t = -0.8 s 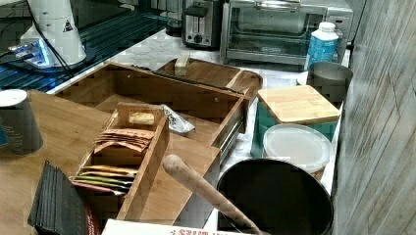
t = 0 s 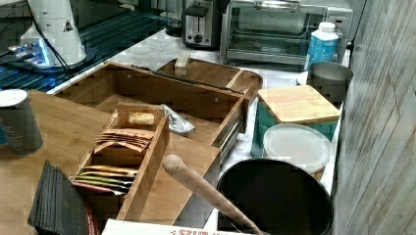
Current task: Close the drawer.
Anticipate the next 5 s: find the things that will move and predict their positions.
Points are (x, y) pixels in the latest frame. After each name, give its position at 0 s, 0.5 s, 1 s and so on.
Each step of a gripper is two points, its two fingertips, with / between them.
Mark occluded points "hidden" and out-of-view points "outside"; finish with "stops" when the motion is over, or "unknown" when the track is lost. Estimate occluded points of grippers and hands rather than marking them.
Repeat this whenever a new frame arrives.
wooden drawer with black handle: (160, 109) (160, 109) (160, 109) (160, 109) (160, 109) (160, 109) (159, 110) (152, 116) (142, 125) (130, 136) (118, 147)
silver snack packet: (166, 119) (166, 119) (166, 119) (166, 119) (166, 119) (166, 119) (165, 119) (155, 125) (148, 128) hidden hidden
black robot gripper: (222, 11)/(225, 12) (213, 31)/(217, 32) (215, 46)/(218, 47) (216, 61)/(219, 61) (207, 71)/(211, 72) (194, 77)/(199, 78) (179, 80)/(184, 81) (175, 87)/(180, 88) (172, 94)/(177, 96) (163, 104)/(169, 106) (152, 114)/(158, 115)

